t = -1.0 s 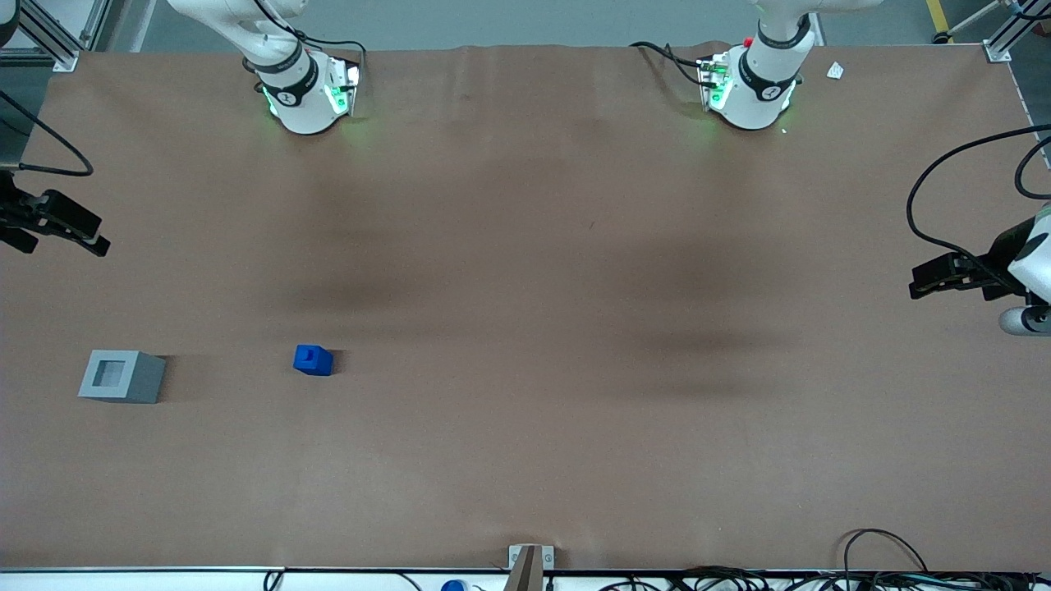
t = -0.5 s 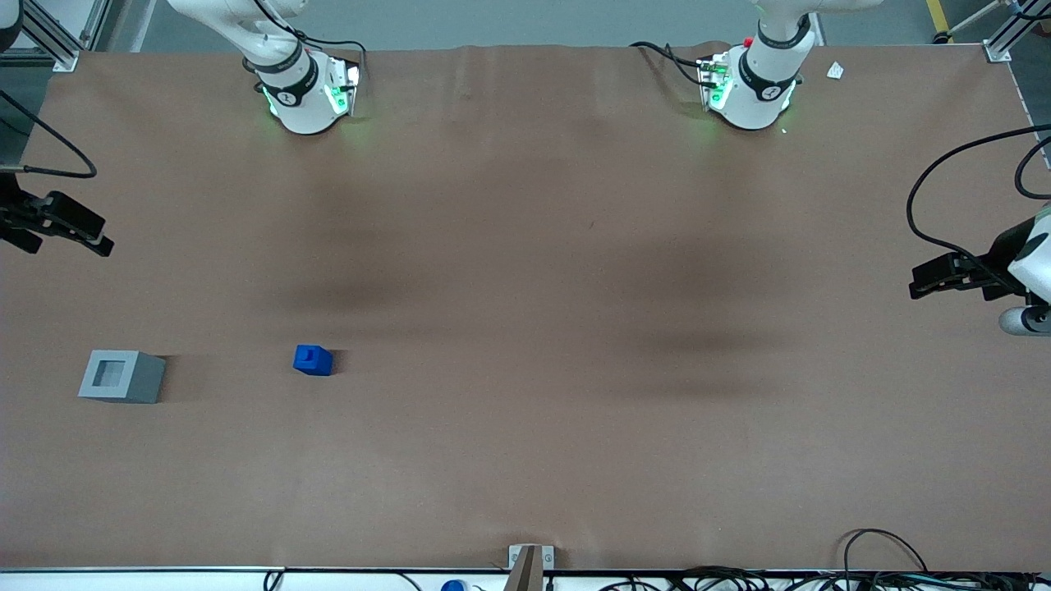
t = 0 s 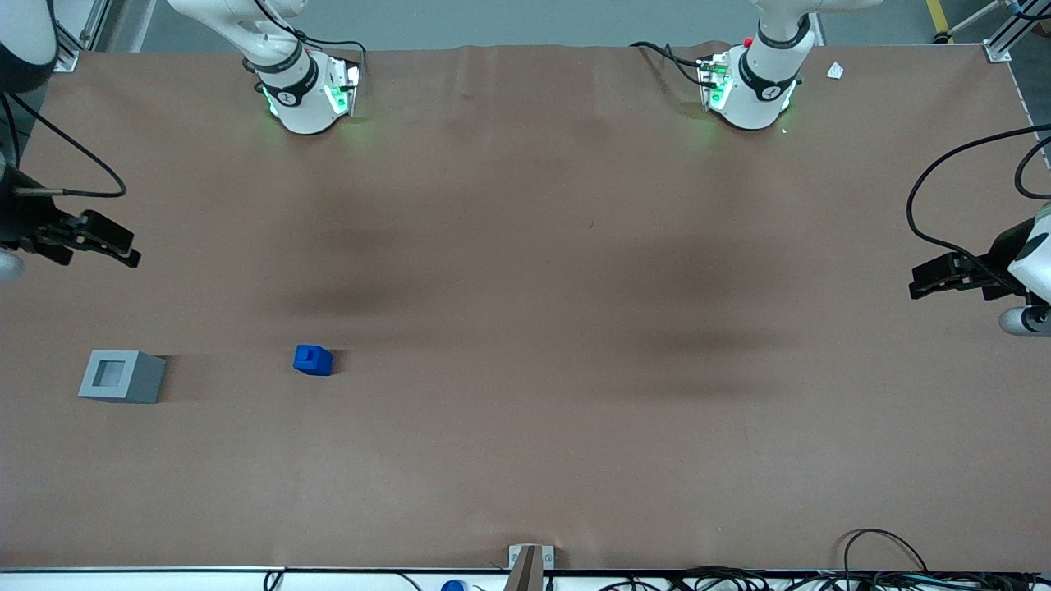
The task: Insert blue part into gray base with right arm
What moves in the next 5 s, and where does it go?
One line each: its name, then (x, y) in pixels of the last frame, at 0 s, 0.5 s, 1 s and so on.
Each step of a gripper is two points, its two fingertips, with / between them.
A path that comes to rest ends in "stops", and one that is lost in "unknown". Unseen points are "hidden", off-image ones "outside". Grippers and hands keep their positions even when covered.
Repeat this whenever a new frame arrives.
blue part: (314, 360) (314, 360) (314, 360) (314, 360) (314, 360) (313, 361) (311, 365) (271, 374) (213, 377) (154, 372) (96, 367)
gripper: (75, 261)/(137, 263) (161, 312)/(217, 310) (229, 350)/(278, 353) (271, 364)/(316, 366) (283, 359)/(326, 362) (291, 357)/(326, 359) (298, 359)/(321, 360) (264, 372)/(288, 375) (177, 377)/(202, 380) (114, 373)/(140, 375) (63, 362)/(90, 362)

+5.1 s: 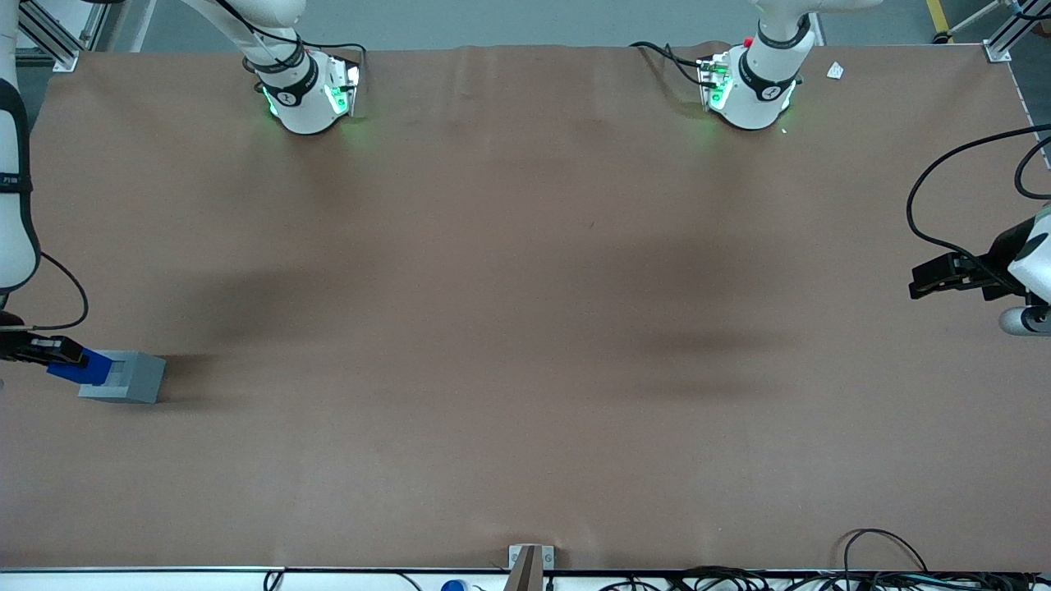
gripper: (59, 363)/(86, 364) (63, 363)/(88, 364) (68, 365)/(93, 365) (71, 367)/(96, 367) (73, 366)/(97, 367) (75, 367)/(100, 367) (72, 366)/(97, 367) (70, 366)/(99, 367) (42, 378)/(93, 375) (48, 345)/(108, 339) (61, 288)/(123, 284)

